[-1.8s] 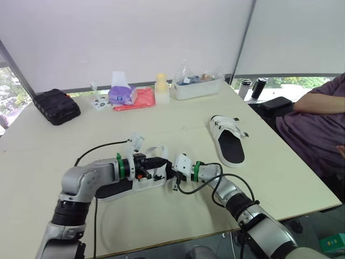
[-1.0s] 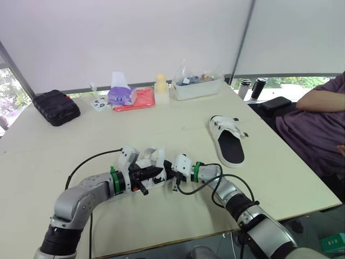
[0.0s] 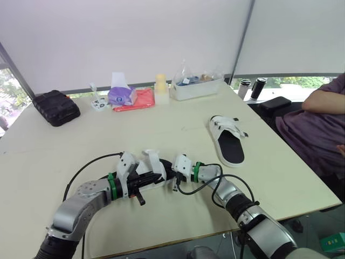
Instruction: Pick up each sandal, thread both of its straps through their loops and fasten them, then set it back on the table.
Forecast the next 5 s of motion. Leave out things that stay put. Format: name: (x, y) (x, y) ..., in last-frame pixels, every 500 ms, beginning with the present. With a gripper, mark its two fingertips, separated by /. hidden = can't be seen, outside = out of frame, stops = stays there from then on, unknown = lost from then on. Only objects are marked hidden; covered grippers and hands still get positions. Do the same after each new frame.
left gripper: (162, 175)/(161, 174) (165, 175)/(153, 162) (162, 156)/(161, 155) (161, 161)/(160, 159) (157, 159)/(156, 158) (163, 159)/(162, 157) (164, 159)/(163, 157) (162, 160)/(161, 158) (161, 160)/(160, 159) (160, 162)/(157, 159) (160, 164)/(154, 159)

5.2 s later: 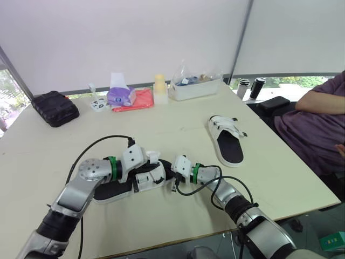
left gripper: (160, 165)/(153, 159) (163, 170)/(154, 165) (163, 177)/(153, 167) (160, 177)/(151, 160) (159, 199)/(150, 183) (165, 199)/(156, 185) (165, 190)/(160, 183) (160, 192)/(159, 189) (161, 184)/(160, 181) (163, 173)/(162, 170) (165, 161)/(164, 160)

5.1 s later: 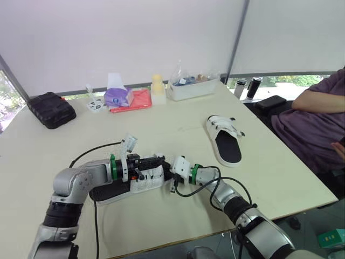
white sandal with black insole: (132, 179) (132, 179) (132, 178) (132, 178) (132, 178) (133, 178) (133, 178) (133, 177) (146, 172) (154, 169) (156, 170)
left gripper: (165, 159)/(164, 158) (162, 151)/(158, 148) (160, 143)/(153, 138) (157, 135)/(148, 128) (155, 145)/(151, 141) (153, 149)/(150, 146) (152, 151)/(146, 147) (150, 146)/(141, 141) (125, 159)/(122, 158) (152, 174)/(144, 168) (177, 161)/(172, 159)
right gripper: (160, 172)/(160, 170) (159, 172)/(159, 170) (159, 172)/(159, 170) (159, 172)/(159, 170) (159, 172)/(159, 170) (159, 172)/(159, 170) (159, 172)/(159, 170) (159, 173)/(159, 170) (177, 166)/(178, 164) (215, 171)/(216, 169) (221, 176)/(222, 174)

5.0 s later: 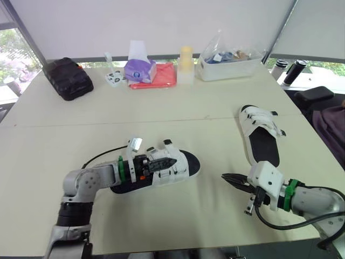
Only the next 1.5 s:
white sandal with black insole: (156, 170) (159, 158) (154, 128) (149, 124)
left gripper: (177, 161)/(172, 159) (176, 145)/(172, 145) (163, 112)/(160, 111) (153, 107)/(149, 105)
right gripper: (221, 176)/(222, 174) (219, 173)/(220, 170) (210, 162)/(211, 159) (208, 162)/(209, 160)

